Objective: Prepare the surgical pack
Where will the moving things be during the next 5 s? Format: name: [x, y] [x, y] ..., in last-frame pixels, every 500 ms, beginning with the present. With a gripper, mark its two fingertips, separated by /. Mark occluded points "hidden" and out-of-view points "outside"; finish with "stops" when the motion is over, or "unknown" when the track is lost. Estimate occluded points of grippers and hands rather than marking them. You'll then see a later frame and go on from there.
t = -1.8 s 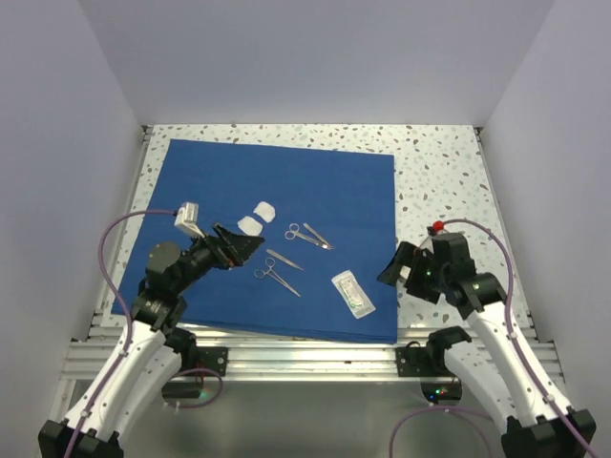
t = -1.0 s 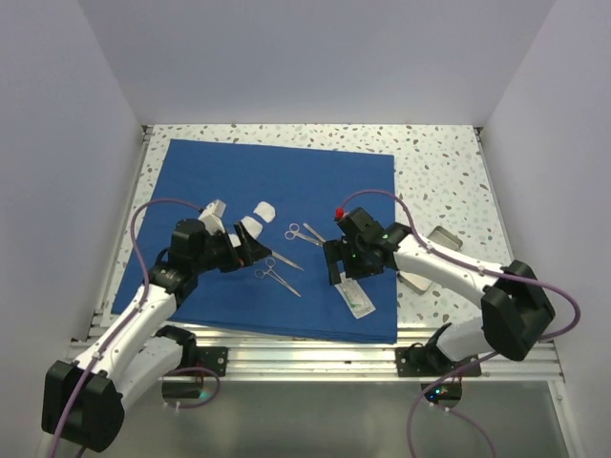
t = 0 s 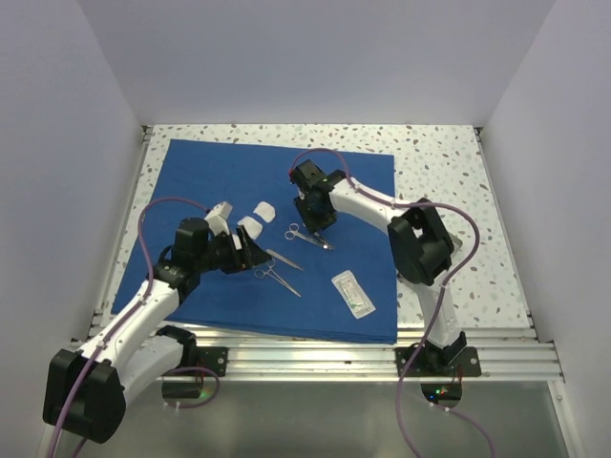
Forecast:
steel tweezers: [319, 236] [322, 236] [377, 238] [429, 254] [432, 268] [425, 271] hidden hidden [425, 271] stops
robot's left gripper: [254, 260]/[270, 257] [255, 260]/[270, 258] [255, 261]/[271, 258] [258, 262]/[275, 260] [259, 263]/[276, 261] [260, 262]/[277, 260] [257, 261]/[275, 259] [255, 261]/[273, 258] [256, 265]/[272, 258] [282, 278]/[303, 269] [283, 291]/[296, 282]
robot's right gripper: [313, 232]/[322, 228] [317, 233]/[320, 232] [363, 214]/[363, 213] [448, 258]/[449, 259] [433, 262]/[434, 262] [383, 234]/[406, 235] [308, 244]/[322, 237] [307, 244]/[316, 239] [318, 232]/[338, 225] [351, 248]/[373, 243] [361, 254]/[383, 250]

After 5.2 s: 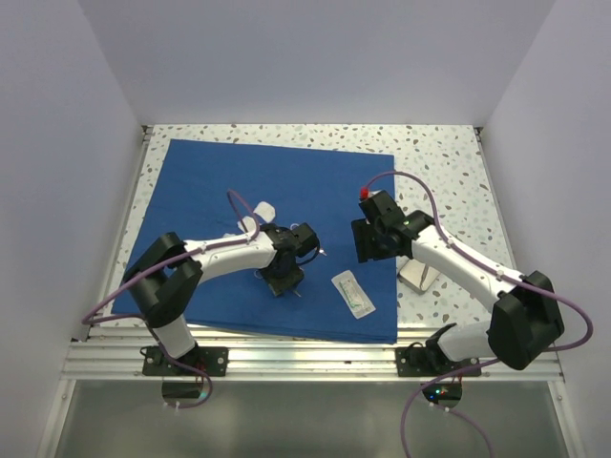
ring-handled steel forceps: [276, 277] [276, 277] [277, 278] [279, 280] [286, 282] [318, 275] [384, 263] [427, 256] [425, 261] stops
robot's left gripper: [282, 292]/[293, 285] [285, 292]/[291, 288] [287, 289]/[288, 289] [284, 294]/[284, 294] [289, 290]/[289, 290] [297, 288]/[298, 288] [274, 264]/[301, 261] [271, 268]/[296, 265] [268, 269]/[292, 265] [272, 266]/[295, 258] [287, 273]/[304, 265]
robot's right gripper: [361, 257]/[383, 252] [358, 257]/[380, 252] [355, 257]/[377, 253] [332, 260]/[353, 257] [288, 271]/[308, 272] [288, 275]/[291, 275] [352, 239]/[352, 239] [422, 253]/[423, 254] [420, 260]/[428, 265] [423, 242]/[443, 253] [396, 239]/[416, 244]

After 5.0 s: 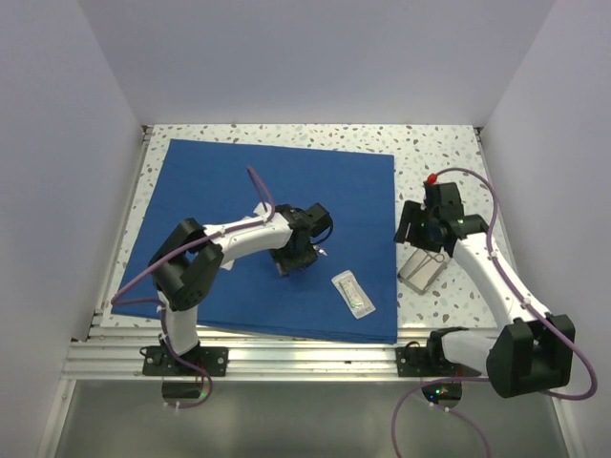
slim pointed steel tool: [284, 260] [284, 260] [284, 260] [287, 257] [288, 260] hidden hidden hidden hidden hidden [427, 266]
robot's left gripper: [287, 273]/[304, 265] [288, 271]/[298, 266] [287, 269]/[297, 264] [293, 266]/[296, 264] [291, 267]/[291, 267] [288, 274]/[288, 274] [283, 280]/[283, 280] [286, 275]/[286, 275] [276, 267]/[297, 266] [278, 261]/[299, 260] [291, 250]/[311, 247]
robot's right gripper: [396, 239]/[416, 244] [388, 241]/[408, 245] [386, 241]/[406, 245] [386, 241]/[406, 245] [377, 244]/[397, 247] [332, 252]/[353, 256] [281, 261]/[304, 265] [277, 268]/[290, 271] [293, 267]/[293, 267] [401, 242]/[401, 242] [434, 259]/[439, 261]

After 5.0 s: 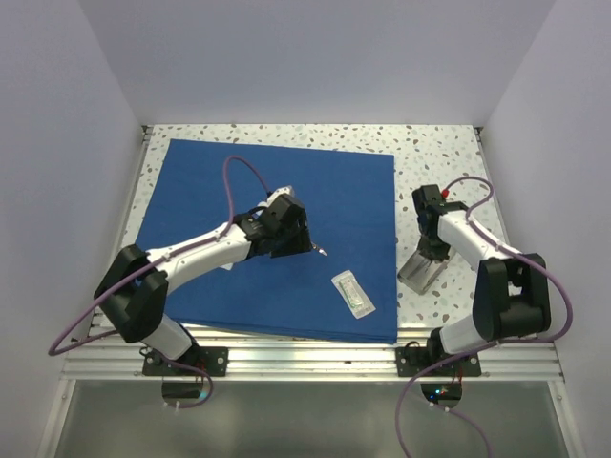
steel scissors: [305, 239] [305, 239] [305, 239] [305, 239] [304, 241] [301, 247] hidden hidden [323, 243] [413, 251] [426, 259]
robot's left gripper: [290, 250]/[310, 247] [291, 253]/[311, 247] [306, 255]/[320, 249] [309, 255]/[322, 249] [313, 252]/[317, 250] [312, 252]/[313, 252] [307, 261]/[308, 261] [307, 268]/[308, 268] [304, 264]/[324, 268] [296, 260]/[320, 265] [300, 275]/[323, 279]
robot's right gripper: [434, 259]/[438, 261] [416, 249]/[433, 254] [399, 240]/[416, 243] [397, 239]/[415, 242] [396, 239]/[413, 241] [384, 238]/[400, 241] [344, 237]/[363, 243] [304, 253]/[323, 257] [313, 249]/[313, 249] [417, 240]/[417, 240] [435, 258]/[437, 259]

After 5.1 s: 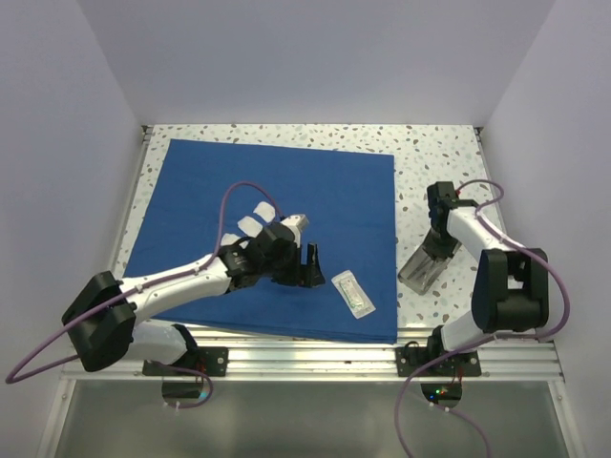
white suture packet: [353, 294] [353, 294] [353, 294] [354, 294] [355, 292] [341, 278] [334, 270] [341, 270] [344, 271] [375, 250] [417, 254]
robot's left gripper: [300, 277]/[324, 281] [312, 295]/[337, 294] [332, 299]/[353, 294] [343, 297]/[352, 294] [345, 292]/[345, 292] [335, 277]/[335, 277] [327, 269]/[327, 269] [333, 268]/[333, 268] [328, 269]/[328, 269] [305, 265]/[318, 265] [286, 261]/[304, 262]
robot's right gripper: [435, 258]/[439, 260] [422, 245]/[438, 251] [408, 240]/[425, 246] [402, 245]/[419, 249] [388, 247]/[405, 251] [355, 269]/[373, 271] [340, 264]/[353, 264] [335, 260]/[345, 259] [337, 259]/[338, 259] [357, 242]/[357, 242] [439, 245]/[440, 245]

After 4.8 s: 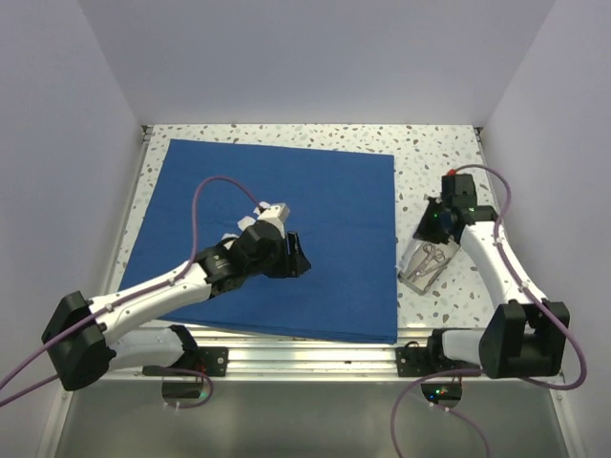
white suture packet: [411, 251] [423, 258] [426, 266] stops
white gauze pad: hidden hidden hidden [222, 260] [222, 260] [222, 260] [222, 260] [222, 260] [222, 260] [224, 253] [229, 243]
robot's left gripper: [292, 264]/[309, 264] [285, 263]/[303, 264] [277, 262]/[296, 263] [241, 264]/[261, 260] [224, 257]/[231, 255] [233, 253]/[242, 251] [227, 252]/[236, 249] [228, 254]/[235, 252] [228, 255]/[231, 255] [224, 251]/[224, 251] [223, 232]/[223, 232]
robot's right gripper: [415, 236]/[416, 236] [436, 250]/[436, 250] [426, 246]/[446, 258] [375, 234]/[400, 240] [351, 248]/[374, 249] [347, 250]/[368, 250] stops

